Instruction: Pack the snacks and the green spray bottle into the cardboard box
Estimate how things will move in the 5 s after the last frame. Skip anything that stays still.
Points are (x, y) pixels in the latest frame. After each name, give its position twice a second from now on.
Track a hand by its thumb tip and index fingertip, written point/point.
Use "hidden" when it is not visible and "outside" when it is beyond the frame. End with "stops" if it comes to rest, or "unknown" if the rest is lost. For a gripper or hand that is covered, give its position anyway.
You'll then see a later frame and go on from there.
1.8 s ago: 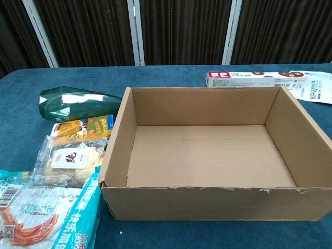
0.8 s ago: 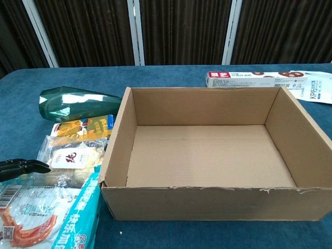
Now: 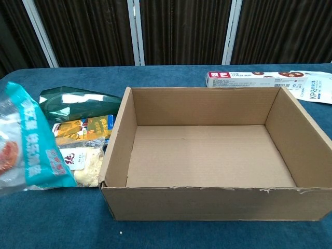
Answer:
teal snack bag: (11, 144) (73, 73) (176, 111) (196, 157) (196, 156) (196, 156) (196, 156) (196, 156) (196, 156) (196, 159) (193, 159)
clear bag of pastries: (68, 163) (68, 163) (68, 163) (68, 163) (68, 163) (68, 164) (67, 164) (39, 116) (62, 79) (159, 154) (155, 158)
five-fingered robot hand: outside outside (138, 100)/(154, 37) (86, 121)/(114, 39) (17, 152)/(46, 82) (45, 171)/(67, 118) (71, 172)/(78, 143) (45, 123)/(34, 91) (65, 81)/(53, 32) (148, 117)/(168, 39) (70, 81)/(86, 6)

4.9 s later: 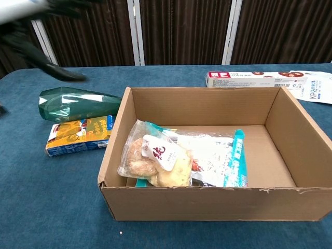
green spray bottle: (98, 105) (98, 105) (98, 105) (98, 105) (103, 103) (106, 88) (83, 6) (187, 61) (211, 114) (212, 125) (212, 125)
five-fingered robot hand: (87, 78)/(104, 0) (4, 94)/(13, 32) (46, 103)/(54, 55) (56, 111)/(65, 67) (69, 122)/(80, 80) (80, 107)/(82, 73) (52, 47)/(49, 0) (135, 93)/(140, 38) (142, 106)/(160, 32) (67, 88)/(83, 8) (40, 139)/(51, 75)

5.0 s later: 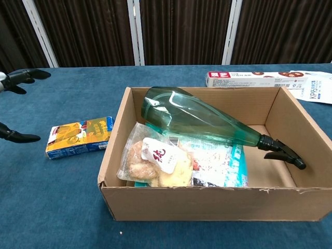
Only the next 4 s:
yellow and blue snack box: (79, 137) (79, 137) (79, 137) (80, 139) (78, 133) (68, 95) (113, 59) (188, 103) (200, 129)
five-fingered robot hand: (40, 139)/(51, 75) (54, 142)/(59, 86) (77, 149)/(82, 99) (84, 154)/(90, 112) (88, 148)/(91, 116) (78, 110)/(77, 71) (120, 79)/(122, 31) (184, 106)/(201, 40) (78, 109)/(101, 27)

